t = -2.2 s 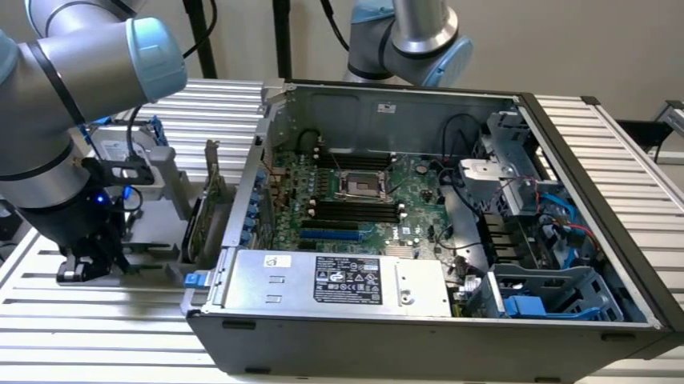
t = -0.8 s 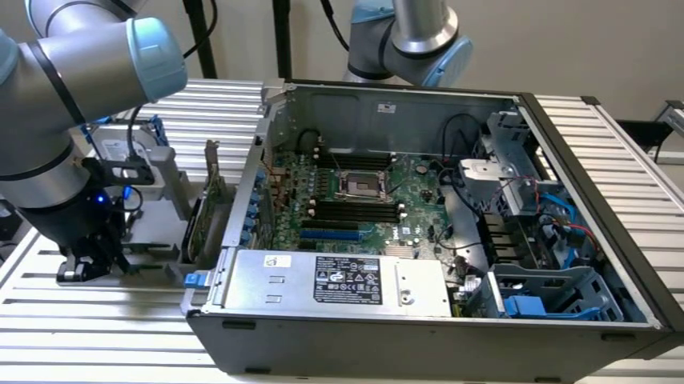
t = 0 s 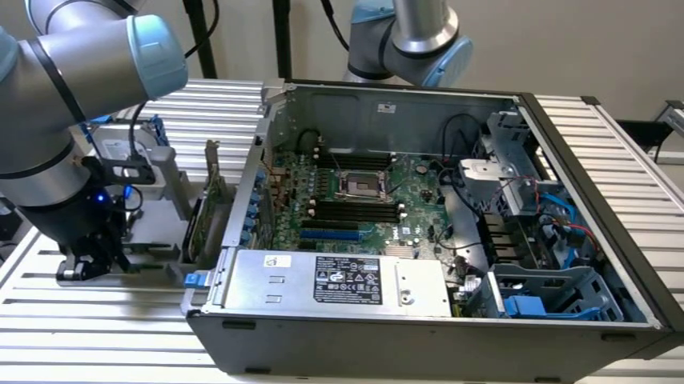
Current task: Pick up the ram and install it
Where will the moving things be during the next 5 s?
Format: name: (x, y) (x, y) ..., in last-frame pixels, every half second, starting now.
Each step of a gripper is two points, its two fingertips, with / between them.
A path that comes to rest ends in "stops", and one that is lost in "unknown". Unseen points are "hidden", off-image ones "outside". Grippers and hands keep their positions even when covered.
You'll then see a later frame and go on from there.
green RAM stick: (118, 268) (115, 265) (111, 258) (106, 249) (102, 239) (98, 227) (99, 216) (105, 204) (113, 191) (122, 178) (137, 167)
gripper: (120, 268)/(119, 271) (118, 265)/(117, 267) (112, 257)/(111, 259) (106, 247)/(105, 250) (102, 237)/(100, 239) (101, 226)/(99, 228) (102, 214)/(101, 217) (106, 201)/(105, 204) (118, 188)/(117, 190) (133, 173)/(132, 176) (151, 162)/(150, 164)

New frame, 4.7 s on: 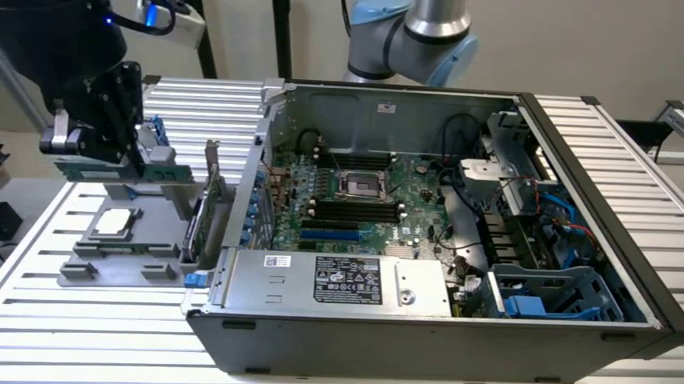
green RAM stick: (125, 173) (145, 164) (170, 162) (195, 161) (218, 161) (239, 161) (259, 162) (286, 162) (307, 162) (328, 159) (338, 155)
gripper: (139, 168)/(138, 170) (160, 159)/(158, 162) (182, 158)/(181, 161) (205, 158)/(205, 161) (228, 159)/(227, 161) (250, 159)/(250, 162) (273, 160)/(272, 162) (295, 160)/(295, 163) (317, 160)/(317, 163) (337, 158)/(337, 160) (348, 151)/(348, 153)

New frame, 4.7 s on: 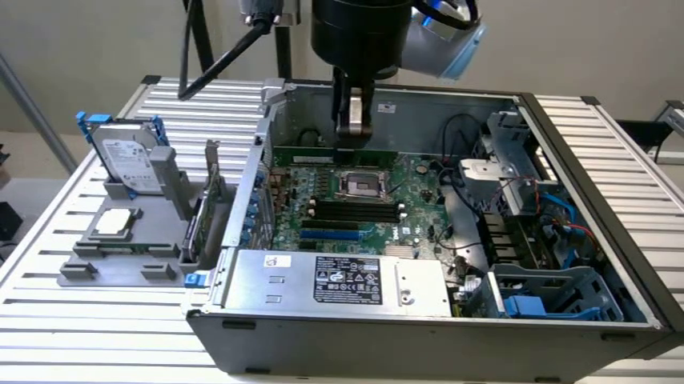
green RAM stick: (336, 158) (340, 153) (345, 147) (349, 142) (354, 137) (356, 135) (356, 136) (356, 136) (356, 137) (356, 139) (355, 144)
gripper: (343, 156)/(343, 158) (350, 147)/(351, 149) (354, 137)/(354, 139) (357, 133)/(357, 135) (361, 133)/(361, 135) (363, 133)/(363, 135) (363, 133)/(364, 135) (363, 133)/(364, 135) (363, 133)/(364, 135) (363, 139)/(363, 141) (362, 143)/(362, 145)

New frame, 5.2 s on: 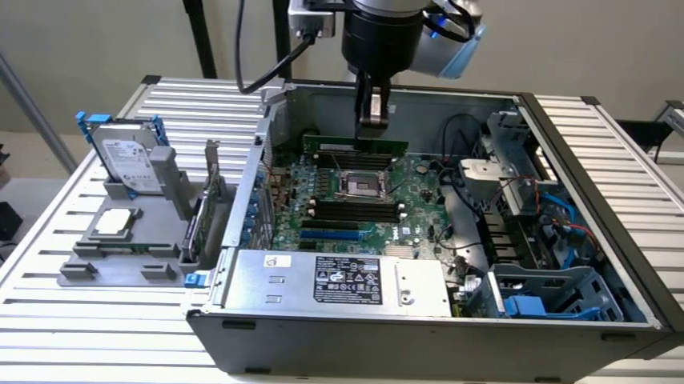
green RAM stick: (355, 146) (355, 150) (354, 153) (354, 155) (354, 159) (354, 164) (355, 171) (356, 178) (359, 186) (359, 189) (358, 193)
gripper: (361, 145)/(362, 147) (360, 149)/(361, 151) (360, 151)/(360, 153) (359, 154)/(359, 156) (358, 158)/(358, 160) (358, 163)/(358, 165) (358, 169)/(358, 171) (359, 178)/(359, 180) (364, 184)/(364, 186) (364, 189)/(364, 191) (364, 193)/(364, 195)

